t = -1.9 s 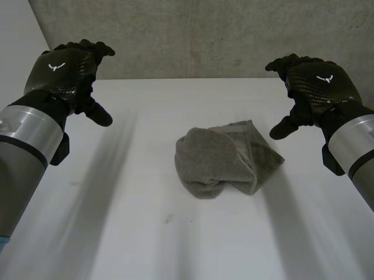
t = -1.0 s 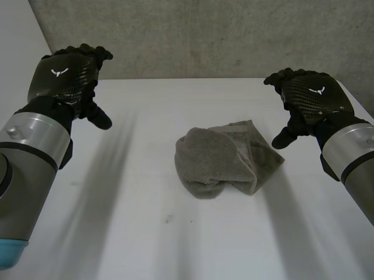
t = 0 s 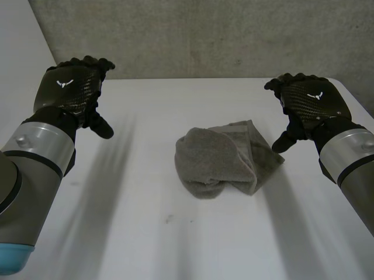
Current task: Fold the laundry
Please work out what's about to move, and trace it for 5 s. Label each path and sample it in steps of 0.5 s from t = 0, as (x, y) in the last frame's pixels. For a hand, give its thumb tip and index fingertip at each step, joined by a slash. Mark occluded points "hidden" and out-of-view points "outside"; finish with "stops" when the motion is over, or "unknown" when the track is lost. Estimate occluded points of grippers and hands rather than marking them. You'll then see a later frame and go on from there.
grey towel: (225, 159) (225, 159) (228, 144) (235, 136) (222, 141) (208, 121) (203, 161) (205, 203) (206, 204) (206, 205) (200, 200)
left hand: (110, 135)/(113, 67) (109, 132)/(111, 60) (123, 139)/(130, 76) (178, 160)/(190, 125) (145, 134)/(153, 113) (132, 102)/(139, 75) (137, 169)/(145, 146) (129, 198)/(142, 158) (166, 202)/(189, 167) (179, 211)/(203, 186) (166, 196)/(181, 179)
right hand: (275, 149)/(266, 87) (244, 160)/(236, 115) (232, 134)/(222, 102) (240, 94)/(227, 64) (247, 115)/(236, 93) (246, 85)/(235, 60) (249, 161)/(228, 139) (254, 215)/(225, 181) (269, 200)/(249, 165) (279, 196)/(262, 161) (273, 207)/(253, 169)

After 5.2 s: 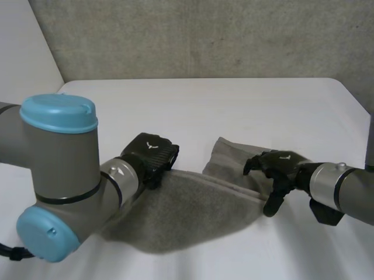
grey towel: (196, 197) (180, 118) (168, 71) (177, 149) (160, 153) (177, 171) (188, 119) (181, 65) (202, 148) (197, 152) (193, 156)
left hand: (158, 183)/(169, 168) (136, 136)/(148, 119) (119, 111)/(132, 90) (120, 174)/(138, 146) (115, 137)/(131, 110) (121, 148)/(134, 129) (128, 174)/(138, 161) outside (107, 170)/(116, 145) (106, 175)/(118, 137) (105, 180)/(120, 130)
right hand: (268, 213)/(245, 173) (248, 154)/(229, 125) (234, 119)/(217, 95) (242, 182)/(220, 137) (217, 174)/(204, 136) (234, 172)/(221, 149) (268, 114)/(251, 97) (265, 84)/(249, 68) (248, 190)/(229, 170) (243, 195)/(223, 173) (237, 200)/(217, 176)

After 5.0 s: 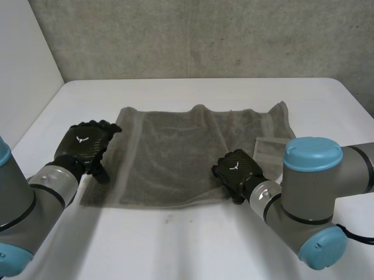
grey towel: (193, 156) (192, 150) (196, 147) (178, 135) (184, 146) (189, 156) (194, 166) (197, 165) (199, 164) (196, 162) (184, 158)
left hand: (105, 180)/(120, 130) (124, 205)/(143, 156) (129, 188)/(136, 172) (81, 127)/(93, 102) (86, 145)/(97, 122) (90, 163)/(102, 142) (95, 181)/(106, 162) (91, 170)/(103, 151) (88, 161)/(100, 141) (81, 150)/(93, 129) (61, 119)/(74, 95)
right hand: (237, 200)/(217, 176) (227, 171)/(212, 149) (231, 164)/(217, 142) (257, 145)/(238, 121) (255, 167)/(234, 140) (253, 190)/(230, 158) (251, 212)/(226, 177) (273, 218)/(254, 186) (289, 222)/(277, 195) (298, 195)/(294, 175) (334, 120)/(332, 93)

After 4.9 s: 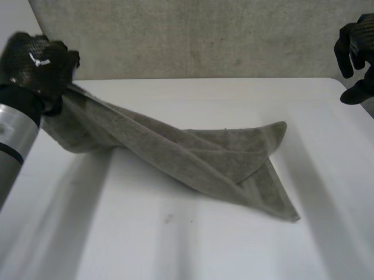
grey towel: (184, 153) (184, 174) (184, 174) (184, 174) (180, 173) (180, 169) (186, 166) (192, 163) stops
left hand: (57, 110)/(70, 85) (74, 146)/(87, 126) (77, 147)/(90, 128) (78, 149)/(90, 129) (78, 151)/(91, 131) (79, 153)/(92, 133) (93, 147)/(104, 130) (106, 142)/(115, 128) (109, 132)/(122, 110) (101, 131)/(122, 92) (98, 156)/(123, 108)
right hand: (345, 99)/(348, 75) (293, 192)/(278, 158) (267, 227)/(251, 200) (268, 222)/(256, 200) (271, 201)/(257, 180) (302, 189)/(286, 172) (299, 168)/(286, 152) (297, 147)/(286, 131) (300, 127)/(291, 101) (308, 136)/(300, 100) (310, 183)/(302, 167)

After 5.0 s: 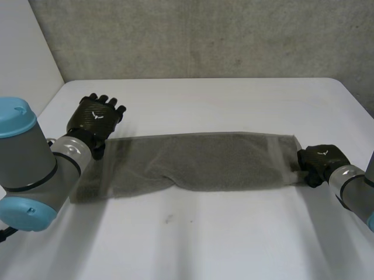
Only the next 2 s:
grey towel: (194, 164) (237, 170) (196, 175) (196, 175) (181, 170)
left hand: (98, 156)/(123, 108) (95, 154)/(120, 104) (92, 152)/(118, 101) (136, 173)/(160, 120) (120, 185)/(141, 129)
right hand: (310, 183)/(302, 167) (358, 120)/(349, 100) (155, 211)/(131, 192) (242, 203)/(227, 181) (191, 183)/(174, 158)

